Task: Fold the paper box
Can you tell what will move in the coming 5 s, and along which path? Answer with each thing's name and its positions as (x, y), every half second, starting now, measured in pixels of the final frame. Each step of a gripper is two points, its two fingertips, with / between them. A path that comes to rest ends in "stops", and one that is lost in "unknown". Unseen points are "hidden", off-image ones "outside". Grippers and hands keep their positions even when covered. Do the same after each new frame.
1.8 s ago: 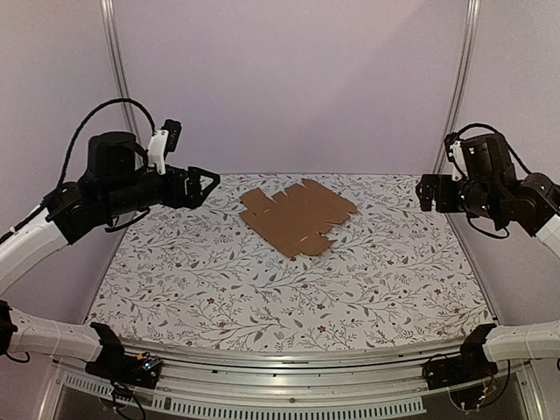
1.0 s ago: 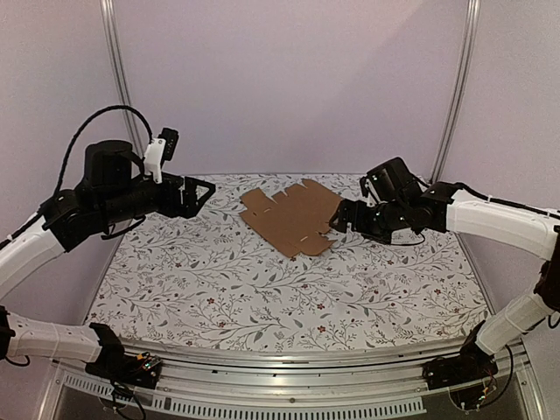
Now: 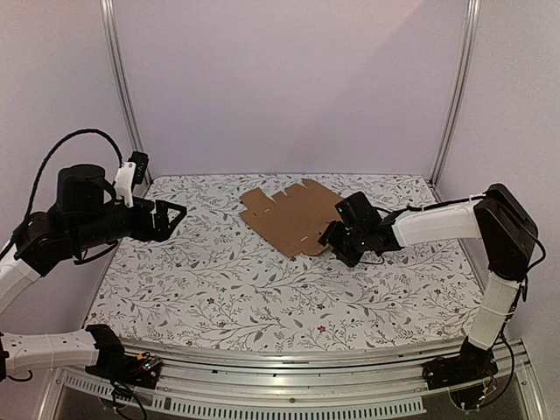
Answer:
brown cardboard box blank: (297, 218) (297, 218) (295, 219) (281, 224) (271, 238) (275, 269) (292, 284) stops
robot's left gripper: (156, 205)/(186, 211) (150, 208)/(180, 213) (147, 207)/(179, 212) (146, 205)/(178, 210) (147, 198)/(179, 203) (152, 196)/(184, 201) (157, 197)/(189, 203) (168, 199)/(200, 206) (194, 217)/(226, 223) (219, 234)/(242, 235) (233, 245)/(233, 245)
robot's right gripper: (320, 240)/(337, 255) (316, 238)/(330, 249) (319, 245)/(326, 251) (320, 246)/(321, 246) (318, 248)/(319, 248) (333, 248)/(334, 248) (342, 247)/(343, 246) (346, 238)/(359, 223) (363, 261)/(390, 252) (360, 280)/(384, 285) (359, 282)/(376, 289)

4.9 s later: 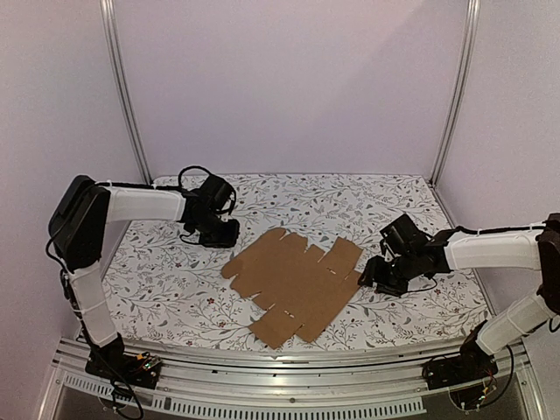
brown cardboard box blank: (293, 284) (293, 284) (289, 284) (281, 280) (274, 277) (272, 276) (272, 276) (272, 276) (273, 276) (278, 275) (280, 275)
robot's left gripper: (232, 244)/(232, 244) (231, 252)/(231, 252) (230, 252)/(230, 252) (221, 264)/(221, 264) (208, 284)/(208, 284) (202, 276)/(202, 276) (215, 263)/(215, 263) (227, 274)/(227, 274) (233, 286)/(233, 286) (238, 284)/(238, 284) (239, 284)/(239, 284)
robot's right gripper: (359, 282)/(376, 288) (362, 287)/(369, 290) (360, 286)/(360, 286) (344, 268)/(345, 268) (329, 248)/(330, 248) (351, 249)/(359, 251) (347, 268)/(360, 273) (336, 274)/(348, 281) (326, 274)/(336, 283) (324, 277)/(331, 285) (325, 278)/(328, 283)

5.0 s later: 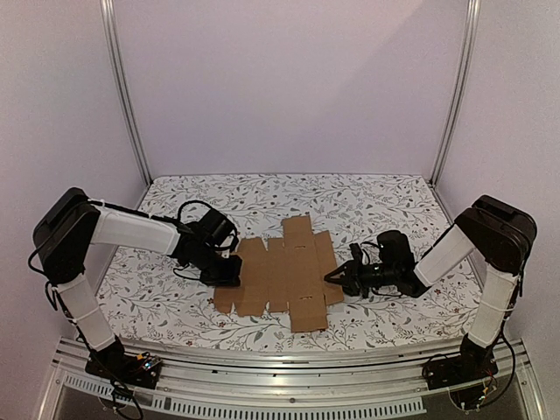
brown cardboard box blank: (280, 275) (281, 272) (288, 262) (297, 253) (302, 260) (302, 270) (298, 269) (294, 265) (290, 268) stops
robot's left gripper: (239, 284)/(239, 284) (234, 284)/(236, 284) (214, 227)/(234, 228) (203, 215)/(224, 215) (211, 196)/(227, 193) (239, 195)/(239, 195) (249, 213)/(249, 213) (255, 220)/(255, 220) (264, 222)/(264, 222) (269, 219)/(269, 219) (249, 238)/(249, 238)
robot's right gripper: (325, 279)/(328, 283) (327, 278)/(327, 278) (332, 250)/(332, 250) (331, 222)/(331, 221) (328, 224)/(328, 224) (322, 228)/(322, 227) (319, 226)/(319, 225) (315, 223)/(315, 222) (313, 230)/(313, 230) stops

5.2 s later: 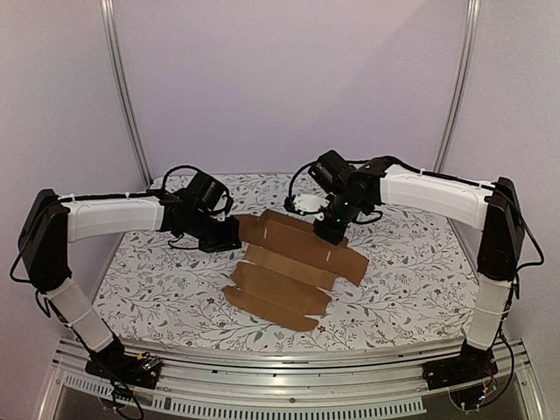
brown cardboard box blank: (291, 268) (290, 276) (288, 280) (288, 281) (290, 280) (292, 280) (291, 279) (292, 280) (293, 271) stops
robot's left gripper: (241, 246)/(241, 246) (240, 253)/(240, 253) (241, 256)/(241, 256) (242, 265)/(242, 265) (244, 266)/(244, 266) (252, 268)/(252, 268) (271, 270)/(271, 270) (271, 264)/(271, 264) (240, 212)/(240, 212) (219, 227)/(219, 227) (237, 237)/(237, 237)
robot's right gripper: (320, 234)/(320, 233) (322, 243)/(323, 243) (320, 247)/(320, 246) (321, 247)/(322, 247) (321, 247)/(322, 247) (325, 247)/(326, 246) (323, 247)/(323, 247) (324, 249)/(325, 248) (323, 235)/(323, 234) (319, 235)/(319, 234) (315, 233)/(315, 232)

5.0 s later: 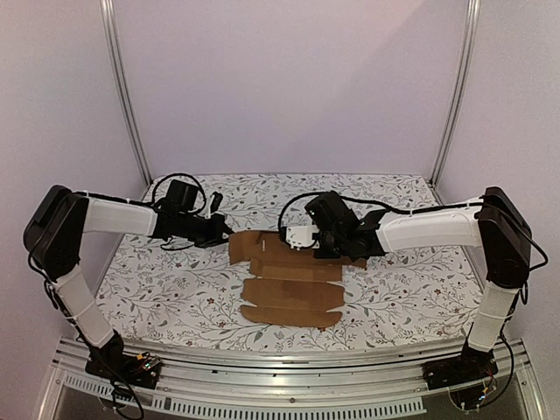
brown cardboard box blank: (294, 275) (293, 280) (294, 284) (295, 286) (295, 288) (294, 292) (293, 294) (295, 294) (298, 293) (302, 298) (306, 301)
robot's left gripper: (236, 237)/(236, 237) (248, 249)/(248, 249) (254, 259)/(254, 259) (249, 260)/(253, 260) (250, 271)/(258, 272) (248, 266)/(260, 269) (256, 266)/(264, 269) (258, 264)/(259, 264) (272, 251)/(272, 251) (283, 254)/(283, 254) (291, 263)/(292, 263)
robot's right gripper: (316, 233)/(316, 232) (312, 237)/(312, 237) (312, 243)/(312, 242) (312, 244)/(312, 244) (311, 249)/(311, 248) (311, 254)/(311, 254) (311, 259)/(311, 258) (307, 257)/(308, 254) (298, 273)/(307, 248) (315, 244)/(331, 223) (308, 238)/(308, 237)

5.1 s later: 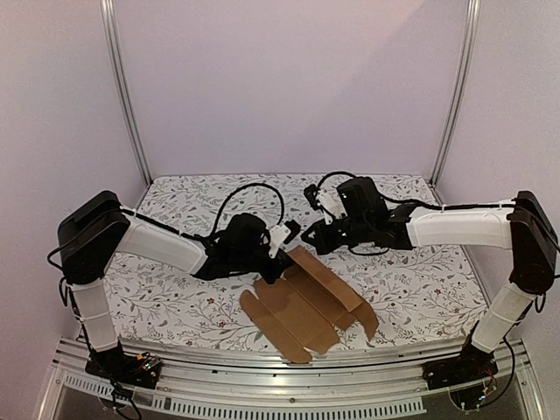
brown cardboard box blank: (306, 302) (307, 304) (308, 305) (307, 305) (304, 304) (304, 300) (304, 299) (303, 297) (300, 294) (295, 290) (291, 286)
robot's left gripper: (292, 260)/(293, 261) (292, 260)/(294, 262) (288, 267)/(293, 271) (288, 263)/(294, 268) (293, 265)/(294, 265) (290, 263)/(290, 263) (284, 261)/(289, 264) (284, 262)/(285, 262) (280, 260)/(280, 260) (260, 259)/(261, 259) (258, 260)/(258, 260)
robot's right gripper: (303, 237)/(303, 237) (295, 243)/(296, 243) (294, 251)/(294, 251) (292, 255)/(292, 255) (292, 254)/(292, 254) (297, 253)/(301, 252) (303, 254)/(303, 254) (303, 254)/(303, 254) (307, 255)/(314, 252) (336, 242)/(336, 242) (339, 256)/(340, 256)

